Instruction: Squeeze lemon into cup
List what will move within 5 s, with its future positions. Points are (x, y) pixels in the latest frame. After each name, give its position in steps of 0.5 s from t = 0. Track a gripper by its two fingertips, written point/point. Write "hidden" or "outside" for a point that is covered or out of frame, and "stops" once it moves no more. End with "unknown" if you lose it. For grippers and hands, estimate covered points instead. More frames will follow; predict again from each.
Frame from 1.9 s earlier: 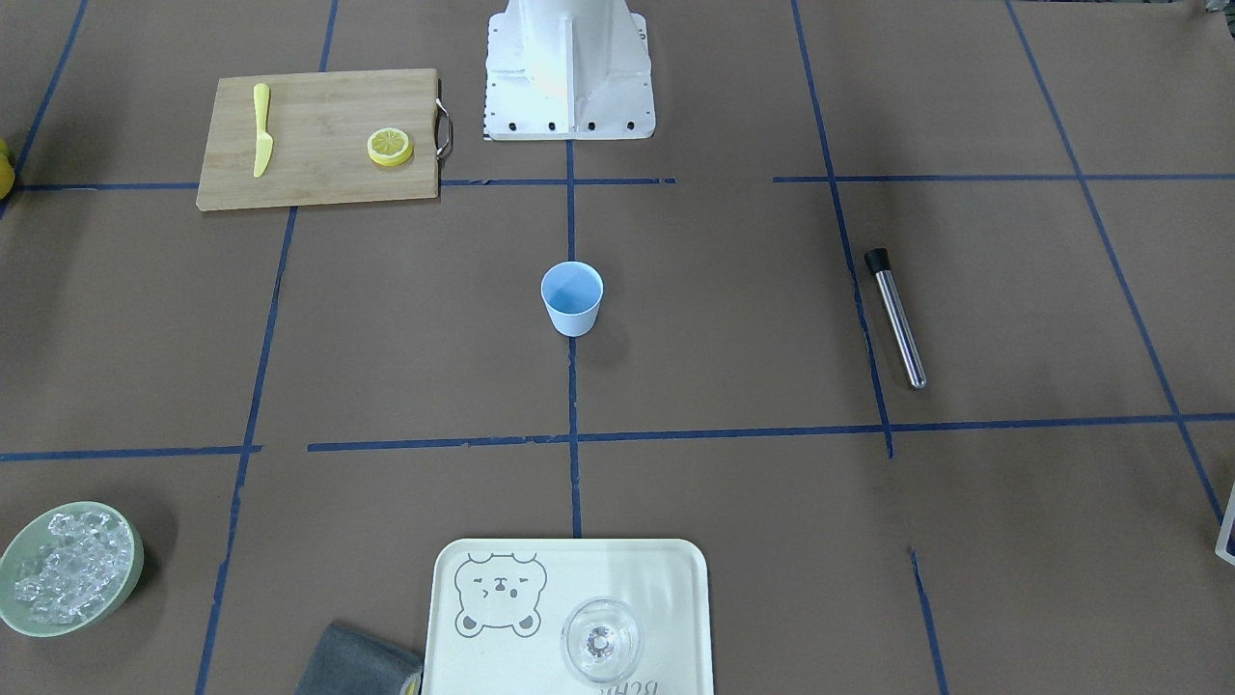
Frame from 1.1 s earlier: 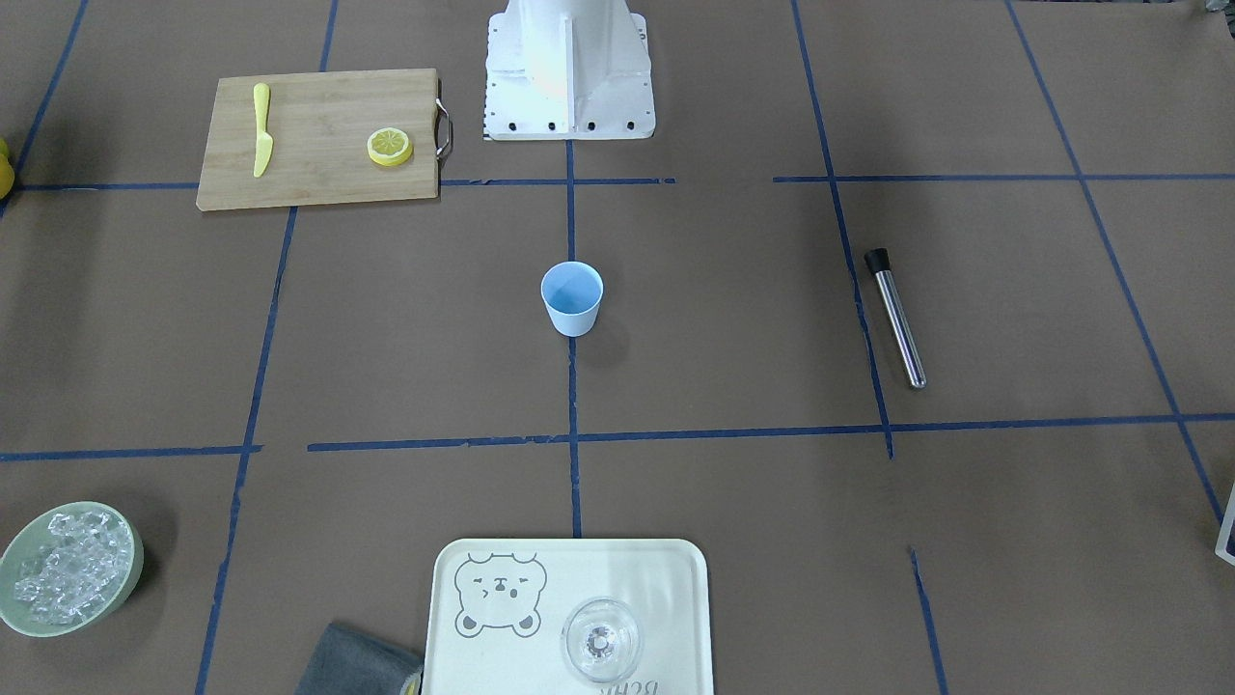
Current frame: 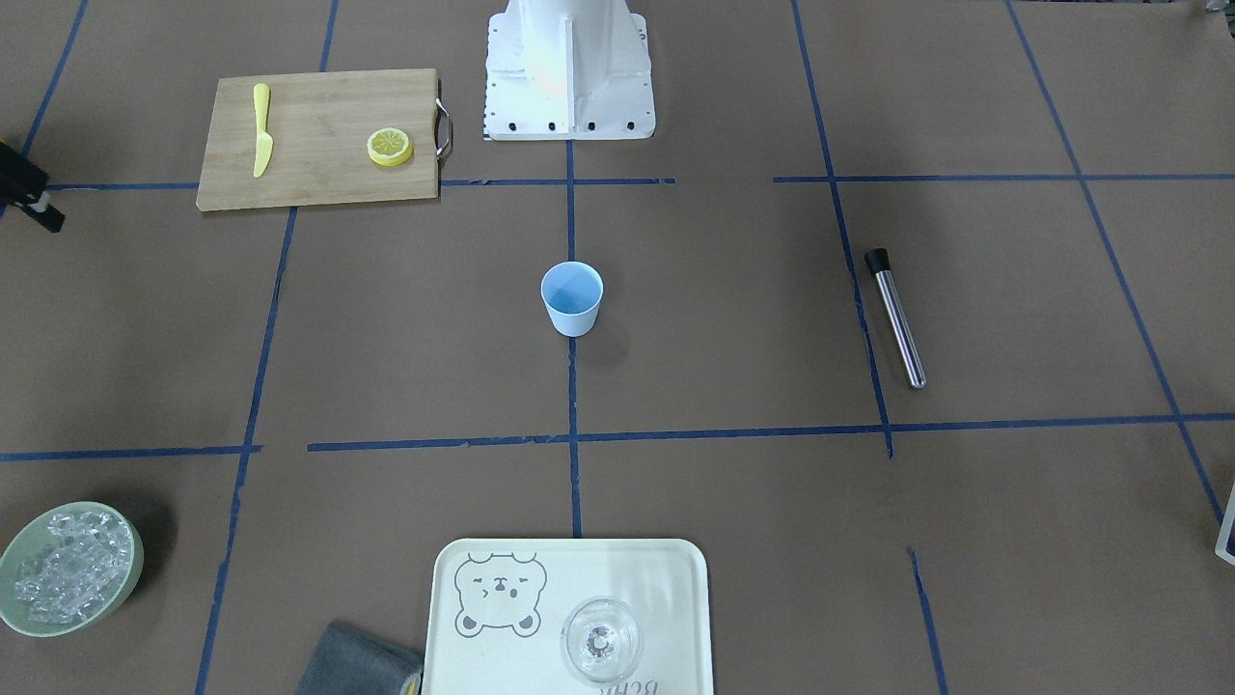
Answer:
robot's right gripper: (56, 225)/outside (188, 186)/(118, 192) (266, 170)/(200, 175) (374, 158)/(312, 161) (447, 157)/(385, 155) (437, 159)/(377, 156) (423, 162)/(364, 160) (425, 161)/(367, 159) (422, 161)/(364, 159) (421, 161)/(365, 159) (412, 163)/(378, 162)

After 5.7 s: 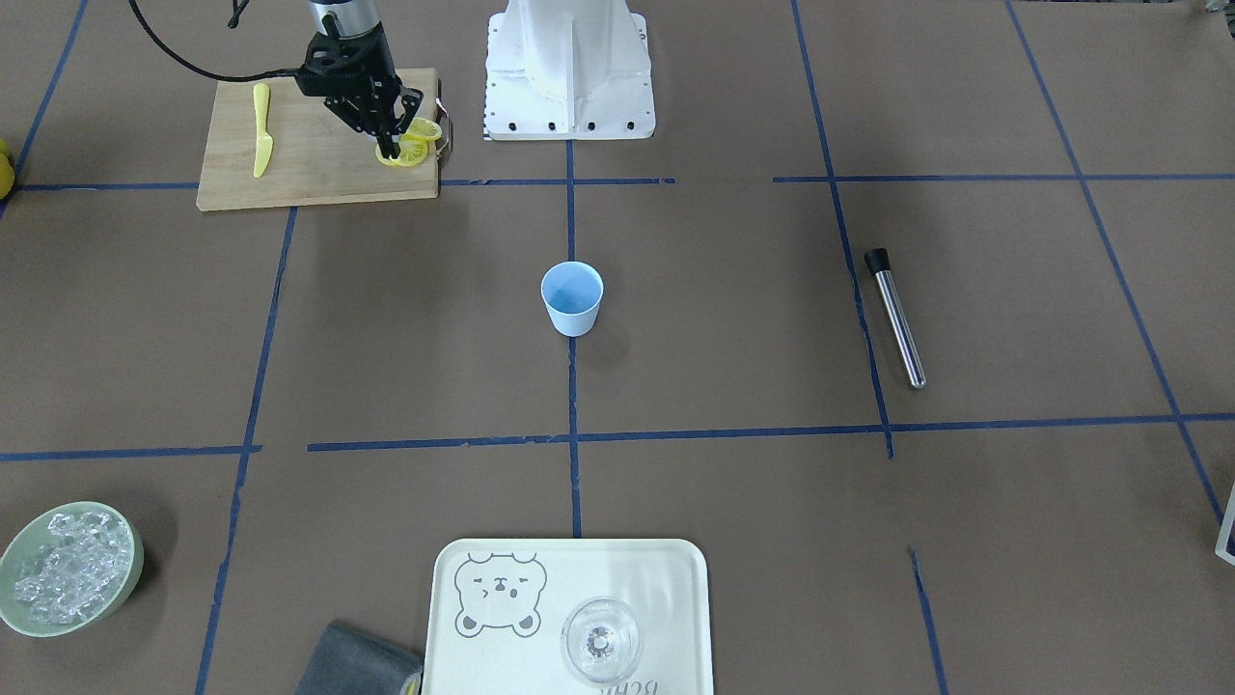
robot's right gripper: (396, 159)/(390, 158) (407, 155)/(379, 155) (424, 146)/(365, 145) (437, 144)/(378, 142) (455, 141)/(396, 139) (451, 146)/(392, 143) (445, 149)/(387, 145) (441, 151)/(383, 146) (440, 152)/(387, 147) (431, 155)/(396, 152) (410, 161)/(404, 161)

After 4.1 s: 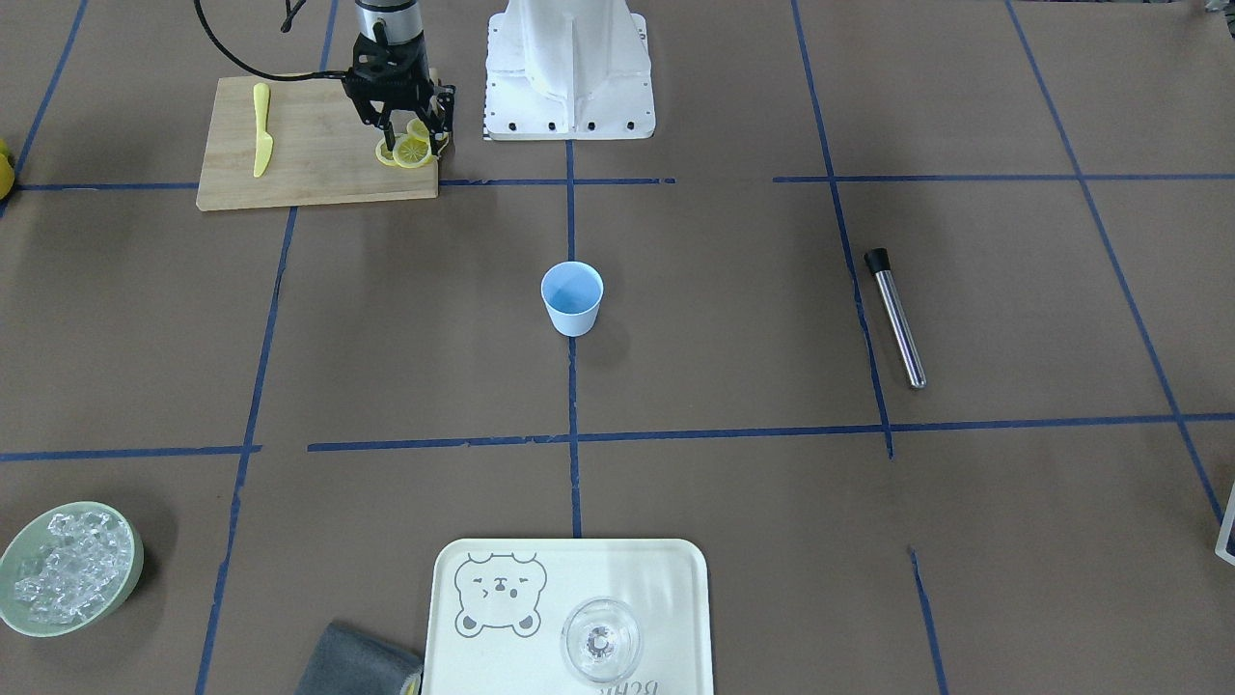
lemon slice: (413, 143) (416, 150) (420, 158) (426, 156) (434, 150) (469, 175) (516, 212) (563, 250) (565, 269) (561, 280) (559, 285)
robot's right gripper: (435, 154)/(393, 150) (425, 156)/(400, 154) (408, 163)/(402, 162) (403, 160)/(398, 160) (411, 152)/(405, 151) (472, 168)/(466, 168) (525, 221)/(519, 220) (553, 251)/(548, 250) (545, 272)/(539, 271) (550, 273)/(543, 272) (563, 273)/(535, 269)

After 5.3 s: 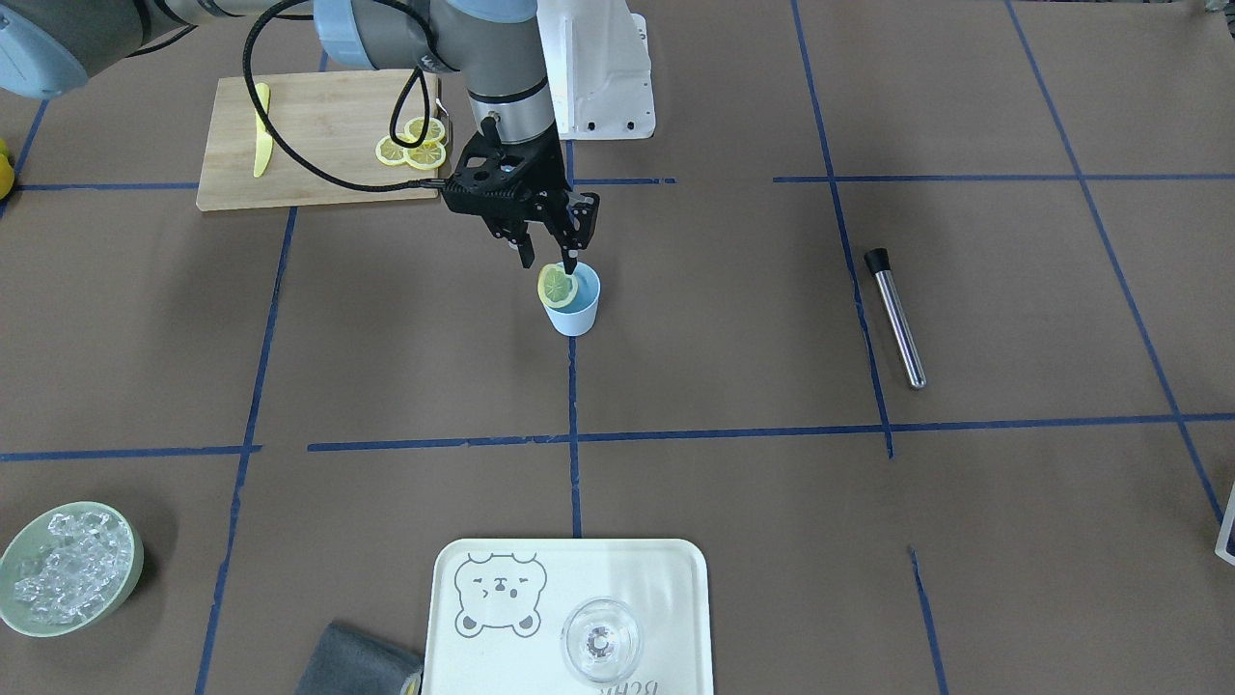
robot's left gripper: outside outside outside/(1231, 225) (1203, 244)/(1126, 229) (1059, 249)/(989, 241) (964, 264)/(900, 268) (939, 300)/(876, 307) (929, 317)/(868, 326) (924, 325)/(873, 332) (905, 329)/(886, 332) (903, 337)/(882, 339)
robot's right gripper: (570, 271)/(531, 266) (579, 267)/(540, 263) (526, 250)/(454, 240) (368, 222)/(284, 217) (187, 219)/(91, 222) (61, 219)/outside (47, 244)/outside (40, 247)/outside (40, 245)/outside (39, 243)/outside (31, 239)/outside

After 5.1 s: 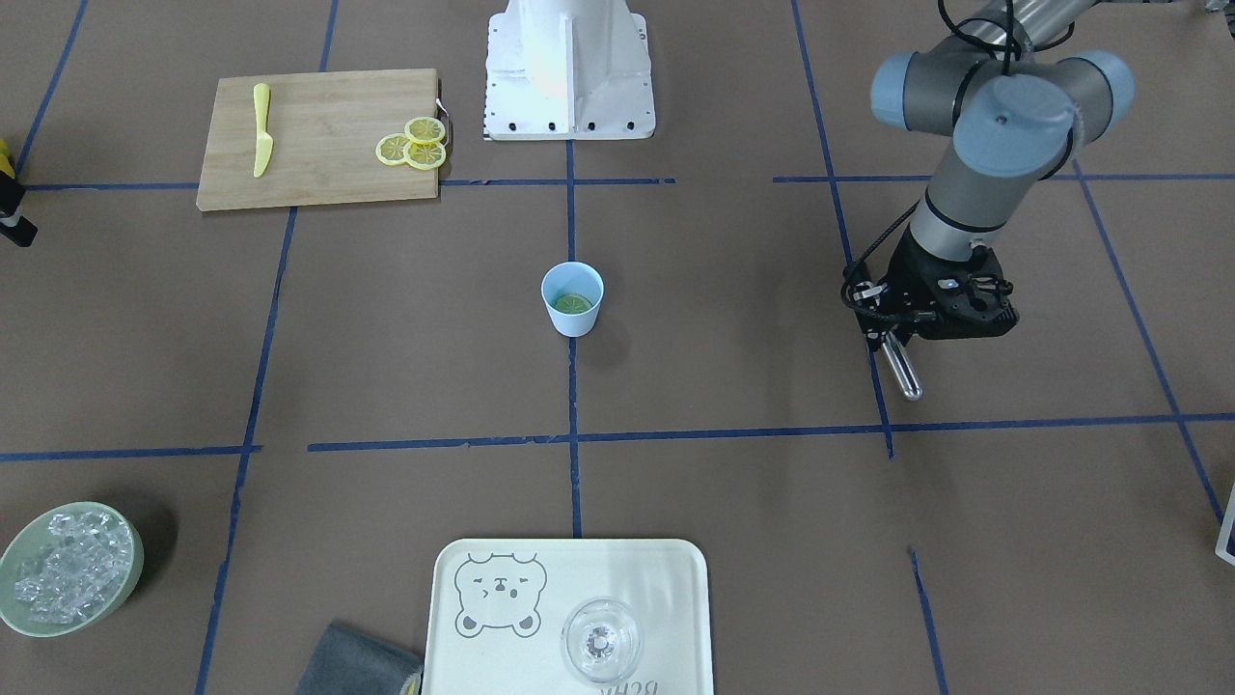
steel muddler with black tip: (886, 332) (803, 300) (735, 265) (670, 230) (620, 209) (609, 224) (598, 239) (594, 242) (590, 251) (586, 265) (582, 250)
robot's left gripper: (894, 343)/(873, 344) (818, 317)/(793, 317) (697, 264)/(671, 259) (661, 235)/(633, 228) (632, 225)/(605, 216) (618, 243)/(592, 235) (608, 260)/(584, 252) (602, 261)/(578, 253) (597, 268)/(574, 261) (592, 284)/(569, 278) (593, 296)/(571, 290)
robot's right gripper: (29, 238)/outside (26, 236)/outside (10, 230)/outside outside outside outside stops

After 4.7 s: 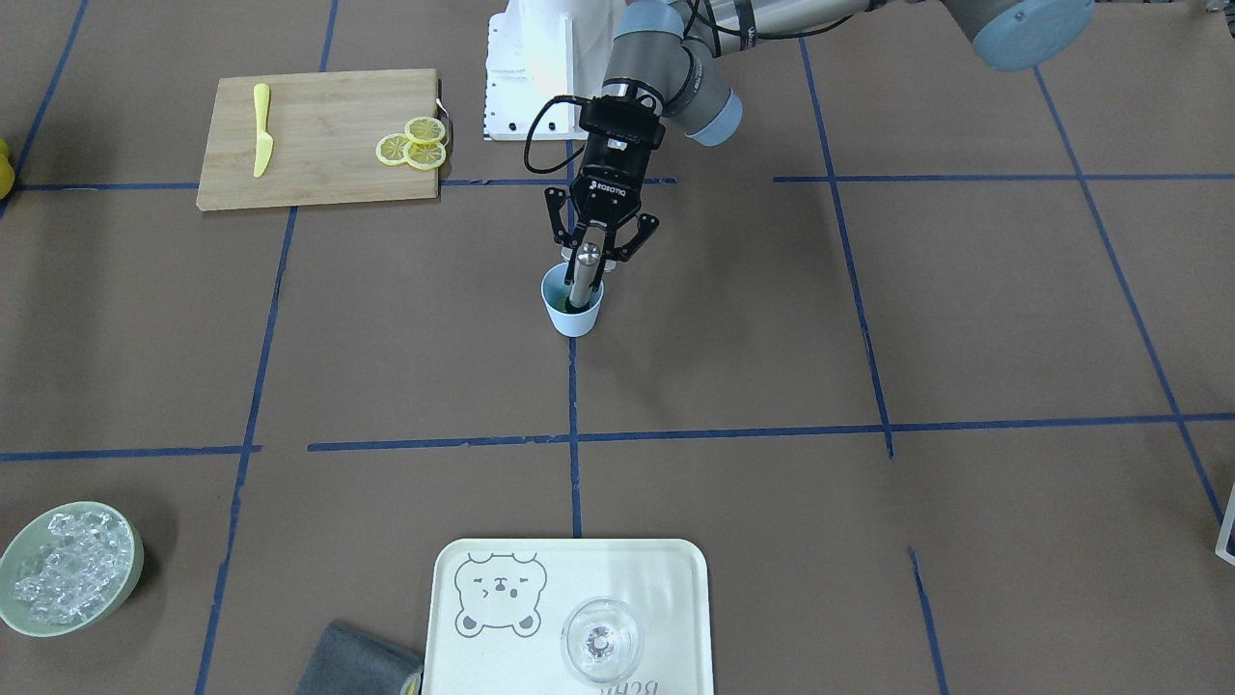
steel muddler with black tip: (585, 270) (580, 236) (575, 201) (650, 195) (758, 200) (855, 210) (886, 244) (917, 279) (936, 300) (946, 312) (953, 320)
robot's left gripper: (592, 292)/(570, 285) (588, 287)/(565, 281) (580, 223)/(555, 213) (637, 217)/(614, 203) (766, 235)/(746, 222) (866, 219)/(849, 208) (928, 219)/(911, 215) (942, 274)/(922, 276) (942, 315)/(921, 317) (956, 321)/(935, 324) (978, 321)/(933, 326)

